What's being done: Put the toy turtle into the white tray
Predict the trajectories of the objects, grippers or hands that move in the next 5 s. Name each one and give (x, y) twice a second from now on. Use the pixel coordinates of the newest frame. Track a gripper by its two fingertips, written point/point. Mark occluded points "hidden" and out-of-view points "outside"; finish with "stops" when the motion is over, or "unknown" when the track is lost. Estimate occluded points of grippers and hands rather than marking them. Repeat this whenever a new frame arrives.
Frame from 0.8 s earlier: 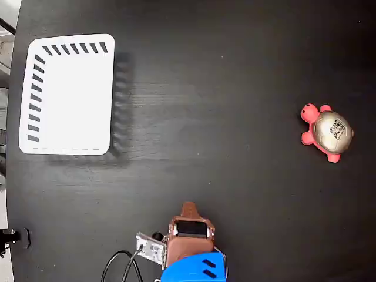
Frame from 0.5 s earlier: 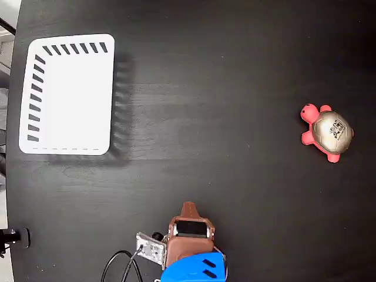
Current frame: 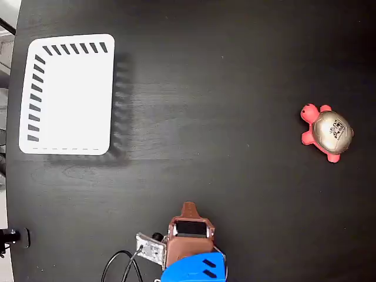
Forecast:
brown gripper on blue arm: (189, 203)/(189, 206) (188, 203)/(188, 206) (242, 190)/(240, 193) (299, 176)/(296, 180) (332, 155)/(324, 165) (346, 138)/(331, 157) (348, 126)/(327, 155) (346, 119)/(323, 154) (343, 115)/(320, 152) (341, 115)/(318, 150) (338, 119)/(318, 149)

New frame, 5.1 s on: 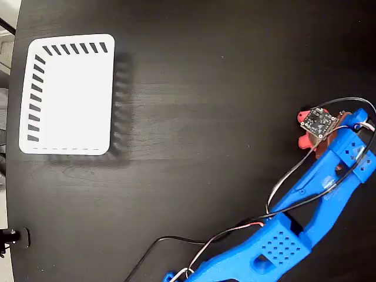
red toy turtle with gold shell: (327, 133) (326, 134) (323, 136) (267, 108) (166, 99) (88, 104) (67, 97) (63, 97) (66, 94) (71, 88) (77, 81)
brown gripper on blue arm: (337, 120)/(318, 149) (335, 122)/(318, 149) (333, 123)/(315, 150) (274, 94)/(262, 124) (167, 84)/(168, 116) (86, 86)/(93, 120) (64, 80)/(71, 114) (61, 80)/(68, 113) (63, 87)/(71, 115) (68, 94)/(76, 117) (73, 102)/(82, 118)

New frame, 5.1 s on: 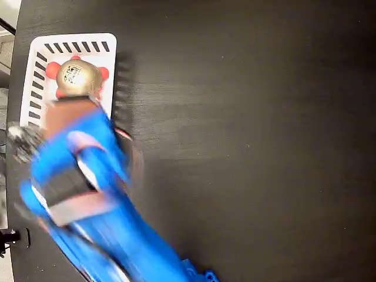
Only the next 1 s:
brown gripper on blue arm: (73, 103)/(83, 119) (165, 152)/(166, 157) (187, 191)/(187, 194)

